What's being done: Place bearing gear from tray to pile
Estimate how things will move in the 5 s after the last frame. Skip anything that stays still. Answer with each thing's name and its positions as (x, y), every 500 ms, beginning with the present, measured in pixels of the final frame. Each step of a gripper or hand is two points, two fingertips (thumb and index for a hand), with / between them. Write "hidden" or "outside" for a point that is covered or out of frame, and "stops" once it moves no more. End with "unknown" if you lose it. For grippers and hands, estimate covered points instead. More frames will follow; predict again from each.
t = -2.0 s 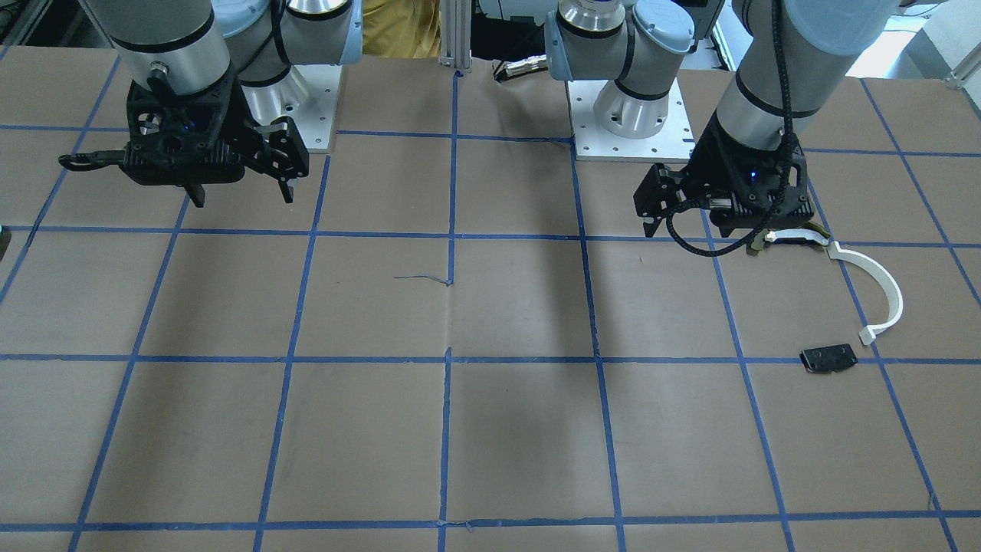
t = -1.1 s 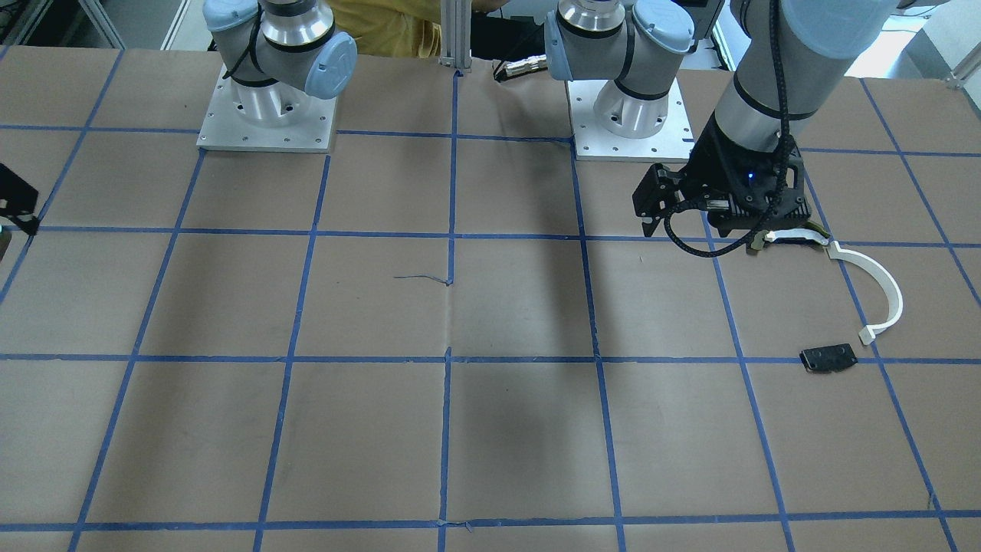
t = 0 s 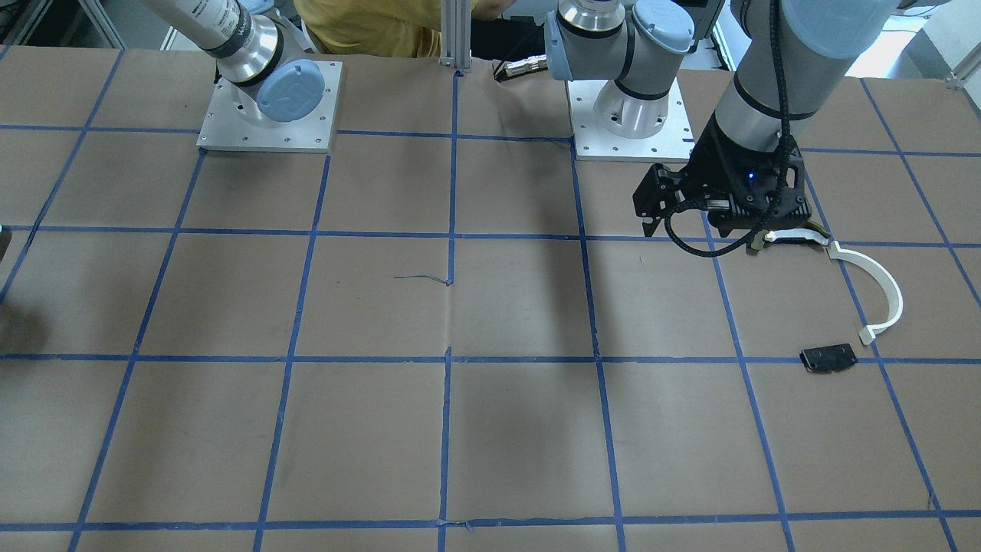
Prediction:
robot's right gripper: outside outside outside outside outside outside outside (54, 319)/(38, 323) (301, 312)/(288, 313) (444, 285)/(444, 285) (471, 299)/(470, 299)

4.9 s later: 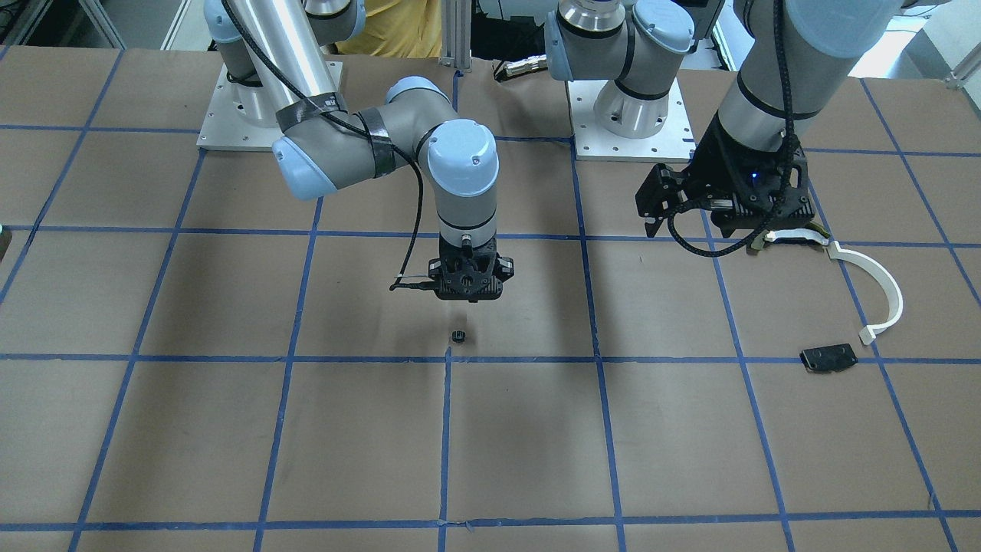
small black bearing gear: (458, 336) (467, 336) (477, 337) (478, 337) (478, 337) hidden hidden hidden hidden hidden hidden
robot's left gripper: (718, 234)/(650, 233) (717, 237)/(650, 237) (696, 257)/(634, 261) (617, 283)/(566, 307) (549, 309)/(507, 343) (517, 319)/(480, 356) (505, 324)/(470, 359) (493, 335)/(476, 352) (488, 342)/(481, 348) stops
robot's right gripper: (471, 297)/(471, 297) (378, 317)/(354, 318) (104, 304)/(37, 308) outside outside outside outside outside outside (26, 300)/(8, 303) (64, 290)/(46, 293)

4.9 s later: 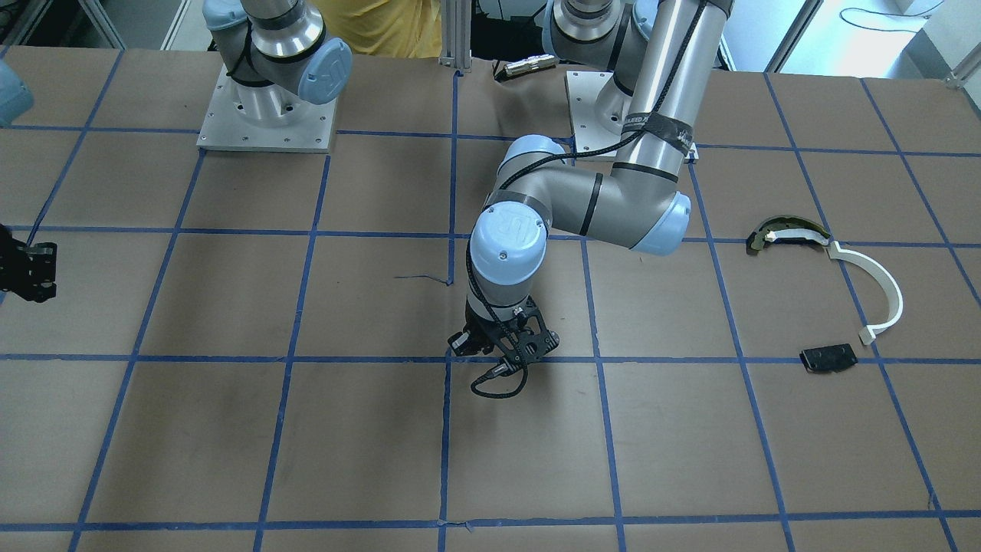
human hand on the right: outside outside outside outside outside outside (483, 29)/(494, 29) (509, 42)/(521, 37) (523, 30)/(537, 25) (534, 15)/(551, 11) (539, 8)/(555, 7)
robot's left gripper: (486, 349)/(485, 349) (498, 345)/(464, 357) (493, 338)/(454, 350) (472, 343)/(464, 345) (534, 364)/(526, 367) (703, 360)/(695, 362) (851, 312)/(843, 313) (855, 276)/(848, 277) (845, 278)/(835, 279) (849, 285)/(816, 288) (800, 316)/(746, 322)
robot's right gripper: (53, 292)/(36, 295) (159, 280)/(143, 280) (220, 272)/(205, 272) (231, 267)/(216, 266) (274, 267)/(259, 266) (405, 268)/(392, 266) (495, 280)/(483, 278) (471, 314)/(444, 310) (381, 318)/(317, 311) (291, 239)/(217, 234) (289, 152)/(204, 150)

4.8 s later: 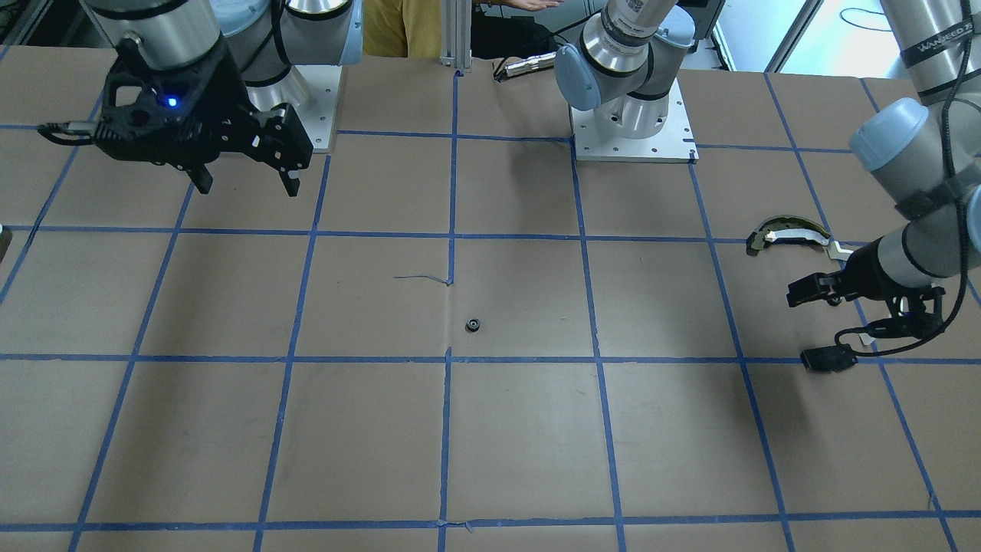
human hand on the right: (541, 6)/(559, 3) (537, 10)/(550, 11) (533, 15)/(541, 20) (525, 13)/(533, 19) (516, 9)/(525, 15) (508, 6)/(518, 12) (509, 6)/(519, 13) (511, 6)/(520, 13) (512, 8)/(523, 12) outside outside
robot's left gripper: (840, 296)/(789, 301) (717, 332)/(660, 337) (574, 337)/(517, 332) (515, 334)/(461, 328) (499, 327)/(447, 324) (488, 327)/(456, 326) (481, 328)/(468, 327) (535, 345)/(522, 346) (717, 361)/(702, 363) (826, 323)/(812, 324) (846, 300)/(834, 301)
robot's right gripper: (292, 189)/(212, 186) (292, 142)/(209, 141) (299, 187)/(219, 188) (297, 205)/(220, 205) (271, 206)/(192, 201) (276, 206)/(197, 202) (261, 209)/(180, 206) stops

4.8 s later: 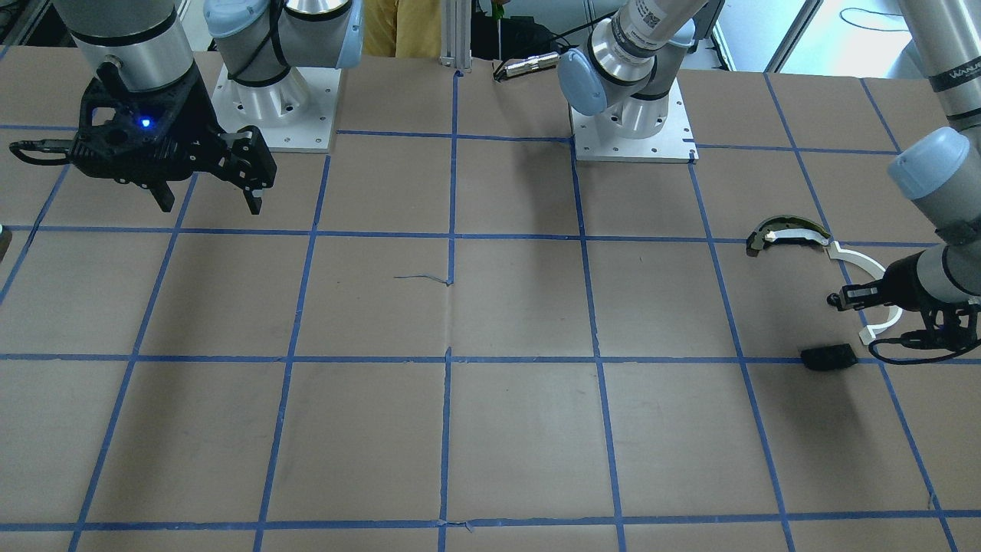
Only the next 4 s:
robot's left gripper: (851, 305)/(838, 306) (838, 301)/(826, 302) (836, 303)/(824, 303) (843, 301)/(816, 303) (860, 307)/(812, 311) (842, 307)/(782, 309) (786, 264)/(713, 264) (730, 251)/(657, 247) (724, 245)/(654, 240)

